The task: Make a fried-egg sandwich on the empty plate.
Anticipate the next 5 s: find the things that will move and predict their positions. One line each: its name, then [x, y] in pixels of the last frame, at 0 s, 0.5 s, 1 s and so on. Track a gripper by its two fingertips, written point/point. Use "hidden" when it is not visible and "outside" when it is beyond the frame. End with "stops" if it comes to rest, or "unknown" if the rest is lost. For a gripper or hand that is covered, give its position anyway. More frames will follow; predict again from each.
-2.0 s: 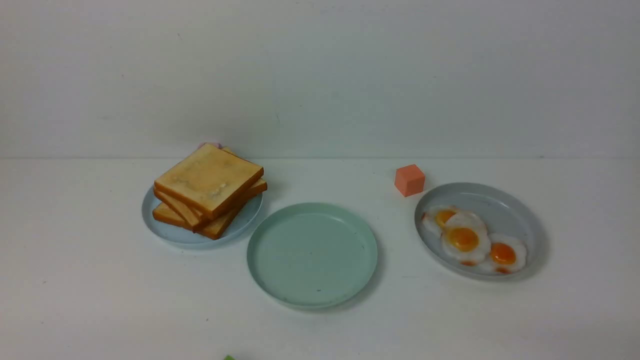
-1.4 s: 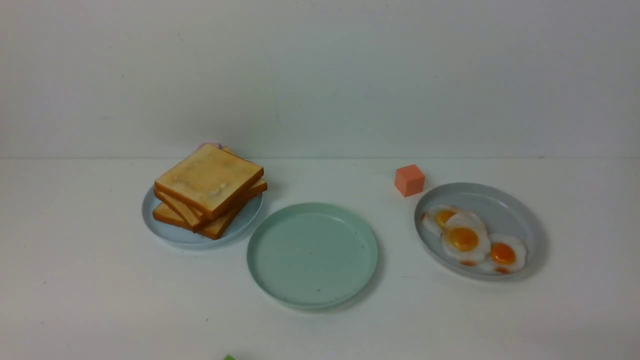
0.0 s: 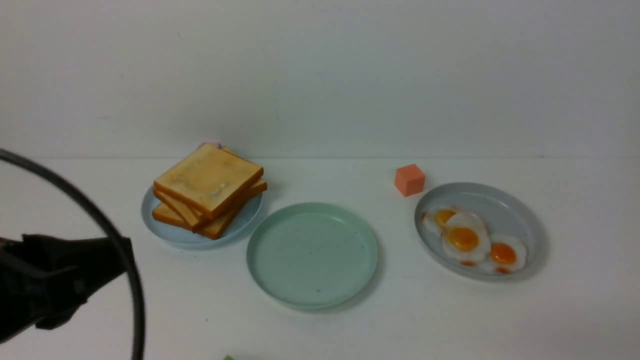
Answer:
toast slice: [209, 179] [209, 179] [209, 179] [209, 179] [208, 179] [201, 155] [284, 208] [308, 243] [312, 257] stops
robot's left gripper: [108, 253]/[130, 252] [208, 251]/[208, 251] [233, 181]/[233, 181] [218, 176]/[241, 190] [219, 184]/[237, 197] [218, 166]/[226, 171] [303, 217]/[308, 223] [322, 255]/[326, 262] [315, 248]/[334, 277] [286, 132]/[289, 133] [102, 278]/[102, 278]
robot's right gripper: outside outside outside [634, 250]/[636, 249] [631, 242]/[632, 240] [630, 243]/[632, 240] outside outside outside outside [522, 244]/[526, 241]

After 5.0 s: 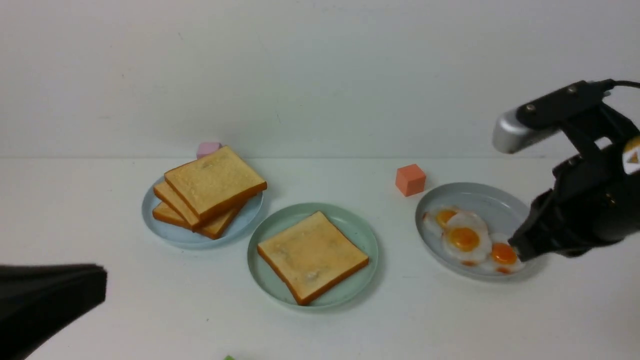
fried egg: [465, 238] [465, 238] [465, 238] [463, 238] [455, 240] [448, 236] [465, 223] [451, 204] [335, 224] [313, 240] [313, 250]
robot's left gripper: [102, 278]/[102, 278] [76, 304]/[76, 304] [83, 312]/[83, 312] [84, 313]/[84, 313] [84, 313]/[84, 313] [84, 317]/[84, 317] [85, 321]/[85, 322] [83, 319]/[83, 319] [77, 312]/[77, 313] stops
robot's right gripper: [522, 244]/[526, 241] [501, 219]/[517, 220] [460, 215]/[492, 224] [447, 211]/[478, 221] [455, 225]/[473, 229] [461, 226]/[466, 227] [484, 211]/[488, 211] [495, 183]/[500, 184] [358, 197]/[363, 197] [332, 219]/[336, 220] [319, 224]/[342, 228]

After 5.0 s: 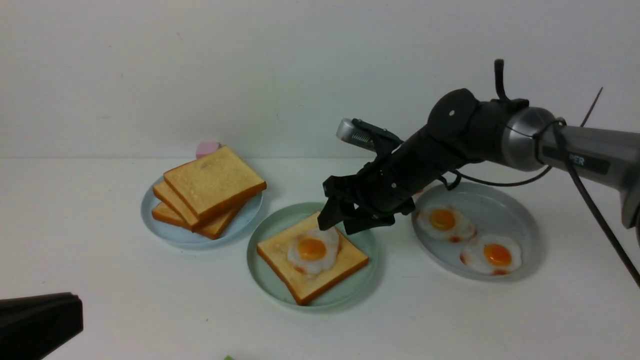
toast slice: [215, 183] [215, 183] [215, 183] [215, 183] [215, 183] [215, 183] [215, 183] [215, 183] [215, 183] [213, 176] [227, 173]
robot's left gripper: [76, 311]/[78, 313] [187, 293]/[187, 293] [211, 201]/[211, 201] [216, 185]/[226, 192] [209, 180]/[237, 205] [213, 169]/[236, 187] [228, 179]/[250, 205] [228, 185]/[246, 212] [233, 195]/[238, 204] [230, 179]/[234, 185] [227, 168]/[232, 174]
robot's right gripper: [319, 224]/[342, 228] [432, 192]/[440, 190] [564, 245]/[565, 245] [610, 236]/[612, 235] [598, 265]/[600, 264] [595, 270]/[597, 269] [594, 268]/[597, 267] [593, 269]/[597, 266] [592, 269]/[596, 267] [591, 270]/[596, 267] [603, 267]/[608, 264]

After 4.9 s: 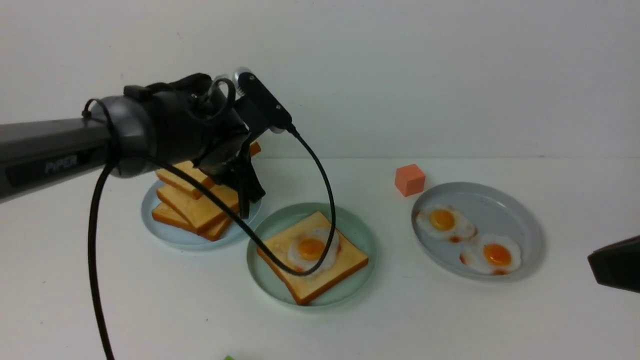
toast slice: [208, 162] [305, 218] [309, 231] [312, 244] [316, 257] stops
robot's left gripper: [225, 160]/[229, 166] [318, 214]/[323, 221] [334, 245]/[338, 252] [334, 254]/[338, 260] [329, 249]/[344, 275] [343, 216]/[362, 233] [168, 189]/[168, 189] [129, 336]/[129, 336] [129, 347]/[129, 347] stops
robot's right gripper: [595, 269]/[600, 266] outside outside outside outside outside outside outside outside outside outside

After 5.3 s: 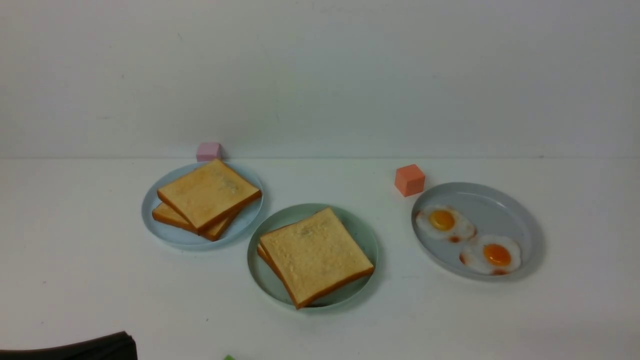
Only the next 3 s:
robot's left gripper: [128, 349]/[129, 349] [56, 312]/[56, 312] outside stops

